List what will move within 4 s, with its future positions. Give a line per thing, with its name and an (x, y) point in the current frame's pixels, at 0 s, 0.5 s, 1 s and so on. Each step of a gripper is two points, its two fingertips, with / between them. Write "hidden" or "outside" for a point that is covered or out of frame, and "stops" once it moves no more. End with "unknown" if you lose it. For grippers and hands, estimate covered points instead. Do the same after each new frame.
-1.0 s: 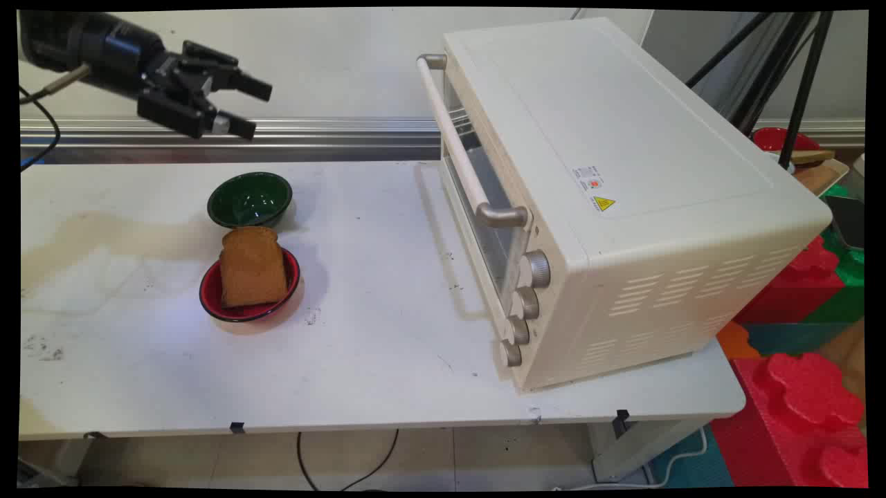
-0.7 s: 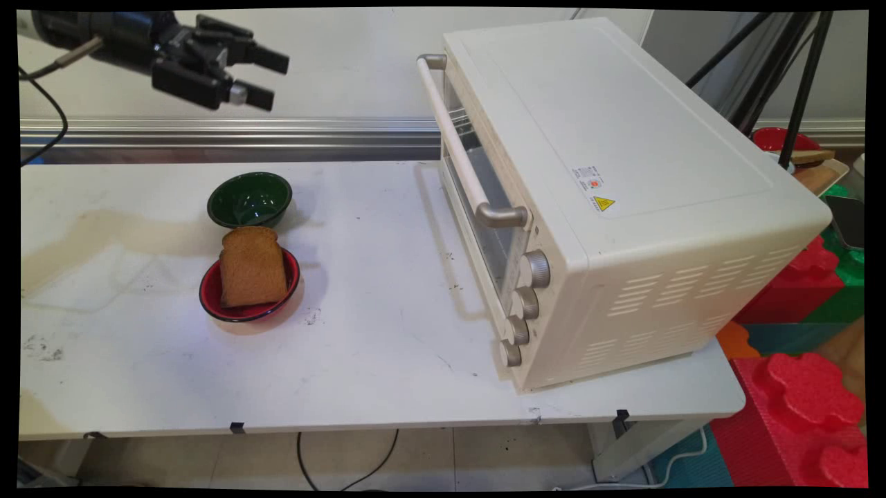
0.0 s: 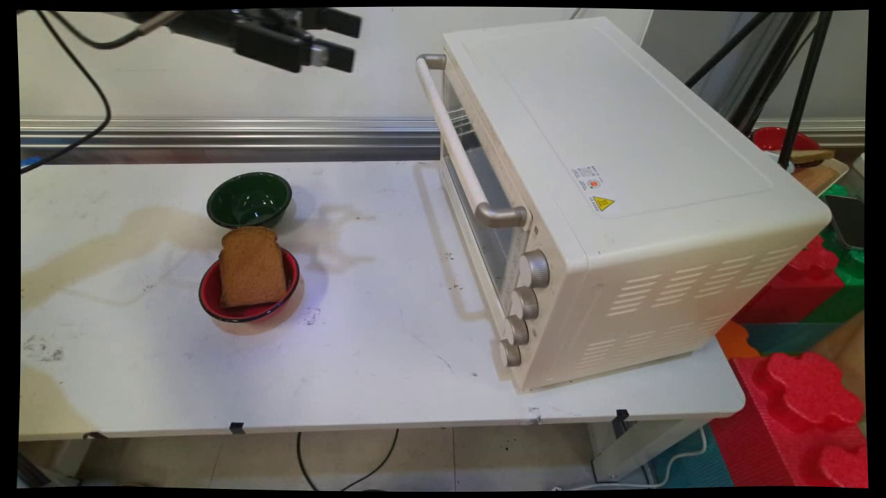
toaster oven glass door with handle: (475, 184) (475, 184) (475, 184) (475, 184) (469, 186) (464, 187) (450, 195) (428, 206) (407, 218)
black robot gripper: (360, 26)/(352, 61) (414, 46)/(415, 83) (433, 75)/(436, 98) (448, 98)/(448, 107) (450, 109)/(449, 117) (452, 119)/(450, 126) (434, 138)/(432, 145) (399, 165)/(397, 173) (363, 193)/(363, 201)

